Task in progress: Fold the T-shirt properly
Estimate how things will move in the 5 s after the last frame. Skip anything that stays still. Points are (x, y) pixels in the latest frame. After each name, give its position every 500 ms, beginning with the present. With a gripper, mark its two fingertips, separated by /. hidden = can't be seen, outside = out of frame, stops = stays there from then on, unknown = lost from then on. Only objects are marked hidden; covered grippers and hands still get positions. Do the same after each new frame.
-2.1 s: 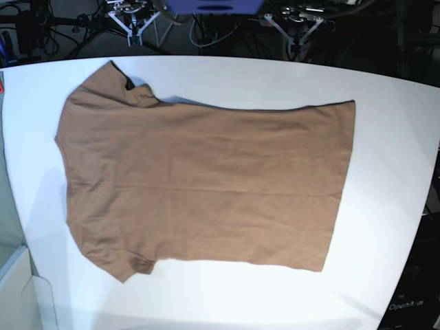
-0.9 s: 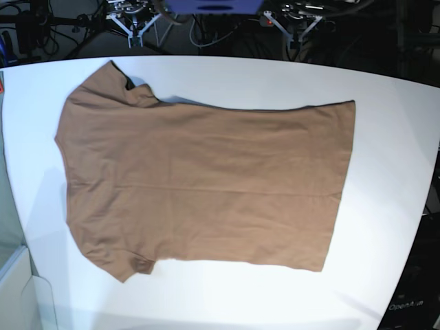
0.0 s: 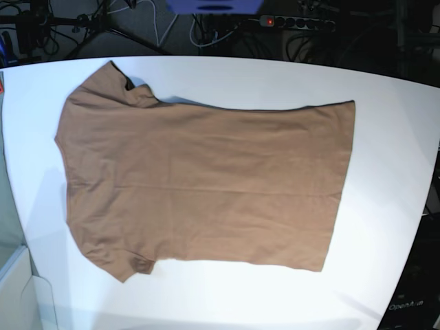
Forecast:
robot's left gripper: (306, 14)/(300, 13) (323, 14)/(309, 13) (330, 41)/(313, 40) (361, 87)/(344, 87) (364, 91)/(347, 91) (365, 97)/(348, 97) (384, 99)/(367, 100) stops
robot's right gripper: (130, 7)/(129, 7) (120, 3)/(119, 3) (112, 26)/(100, 28) (90, 86)/(78, 87) (66, 122)/(55, 121) (75, 99)/(67, 96) (95, 84)/(84, 78) (107, 77)/(94, 71) (118, 82)/(105, 77) (112, 84)/(108, 82) (108, 86)/(106, 86)

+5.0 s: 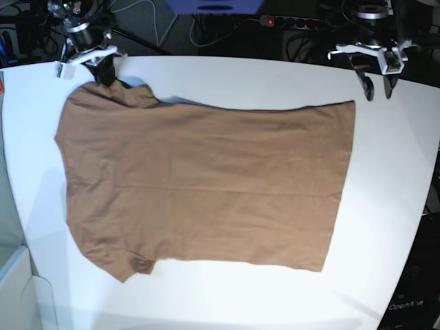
brown T-shirt: (198, 180) (198, 180) (198, 180) (197, 180) (196, 180) (196, 181) (199, 187) (205, 190) stops
robot's left gripper: (382, 99)/(366, 100) (389, 104)/(366, 108) (370, 113)/(349, 116) (363, 112)/(343, 116) (338, 115)/(337, 115) (348, 118)/(347, 118) (354, 143)/(352, 143) (353, 139)/(351, 139) (373, 107)/(352, 105) (358, 116)/(338, 115) (347, 114)/(346, 114)
robot's right gripper: (108, 86)/(106, 86) (104, 88)/(103, 87) (104, 87)/(102, 87) (104, 88)/(102, 88) (103, 88)/(102, 88) (92, 109)/(91, 109) (87, 132)/(85, 131) (92, 159)/(90, 158) (92, 155)/(91, 155) stops

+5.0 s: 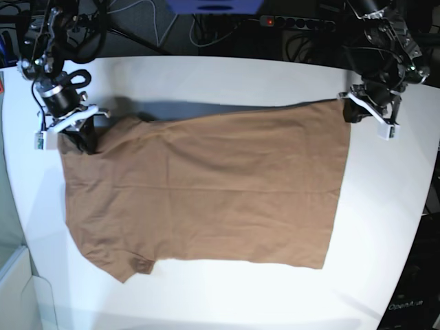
brown T-shirt: (203, 188) (202, 188) (204, 189) (204, 189) (204, 189) (203, 188) (203, 188) (199, 195) (194, 202) (193, 204) (194, 207)
robot's left gripper: (347, 114)/(346, 114) (338, 120)/(337, 120) (355, 138)/(354, 139) (354, 119)/(349, 119) (365, 105)/(351, 106) (344, 115)/(330, 115) (333, 110)/(332, 110) (339, 121)/(337, 121) (331, 159)/(330, 160) (331, 190)/(330, 190) (345, 200)/(344, 201)
robot's right gripper: (93, 154)/(92, 154) (93, 154)/(91, 154) (92, 158)/(91, 158) (92, 161)/(90, 160) (96, 159)/(94, 159) (100, 160)/(98, 160) (100, 161)/(98, 161) (97, 164)/(96, 164) (93, 176)/(92, 176) (96, 193)/(94, 193) (99, 203)/(97, 203)

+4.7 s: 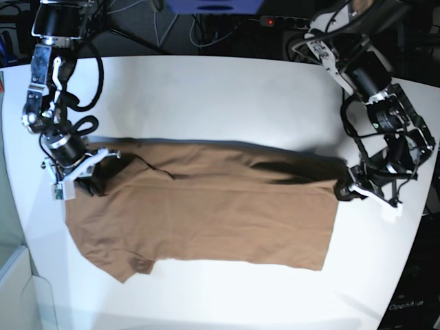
brown T-shirt: (193, 205) (194, 208) (194, 211) (193, 211) (193, 211) (193, 211) (192, 211) (192, 209) (191, 206) (190, 193) (194, 172)
robot's left gripper: (341, 196)/(339, 197) (340, 203)/(339, 203) (341, 223)/(339, 224) (341, 215)/(333, 220) (343, 206)/(329, 215) (333, 211)/(332, 212) (311, 207)/(310, 207) (320, 191)/(318, 191) (321, 180)/(320, 180) (318, 164)/(317, 163) (321, 129)/(320, 128)
robot's right gripper: (101, 195)/(99, 195) (97, 208)/(96, 208) (95, 217)/(93, 217) (101, 215)/(89, 214) (98, 205)/(91, 204) (94, 190)/(92, 190) (100, 185)/(98, 185) (99, 179)/(97, 179) (93, 159)/(91, 159) (96, 138)/(94, 138) (89, 117)/(88, 117)

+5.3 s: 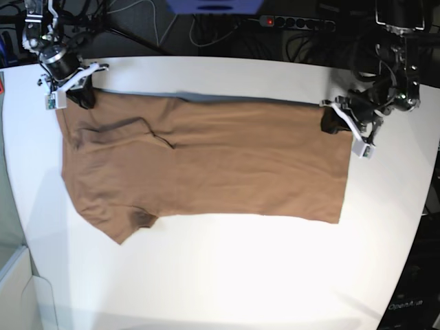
brown T-shirt: (197, 158) (197, 149) (202, 141) (209, 136) stops
robot's left gripper: (327, 119)/(327, 119) (330, 107)/(329, 107) (336, 103)/(335, 103) (345, 103)/(344, 102) (337, 105)/(336, 104) (354, 128)/(352, 128) (387, 135)/(373, 133) (390, 126)/(375, 124) (386, 124)/(371, 122) (391, 118)/(377, 116) (390, 114)/(376, 113)
robot's right gripper: (91, 106)/(90, 106) (92, 89)/(90, 89) (87, 91)/(86, 91) (84, 99)/(83, 99) (76, 121)/(74, 121) (66, 179)/(60, 181) (92, 219)/(82, 222) (128, 218)/(118, 221) (139, 221)/(129, 225) (140, 221)/(130, 225) (133, 224)/(118, 231)

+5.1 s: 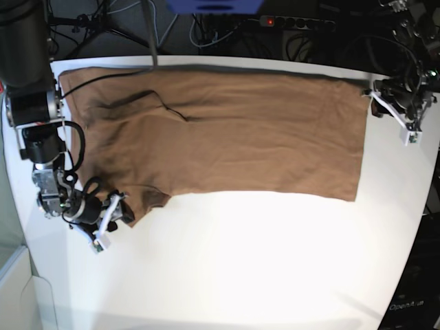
robot's left gripper: (390, 113)/(376, 112) (390, 107)/(376, 105) (390, 107)/(376, 105) (403, 142)/(384, 143) (372, 195)/(344, 196) (373, 186)/(348, 190) (367, 192)/(343, 199) (345, 196)/(342, 196) (349, 208)/(347, 208) (345, 190)/(343, 190) (358, 177)/(356, 177)
robot's right gripper: (133, 224)/(118, 230) (137, 220)/(121, 225) (130, 222)/(129, 222) (128, 220)/(127, 221) (128, 220)/(127, 220) (128, 220)/(127, 220) (127, 220)/(126, 220) (124, 219)/(123, 219) (118, 219)/(117, 219) (104, 212)/(103, 212) (107, 192)/(106, 193)

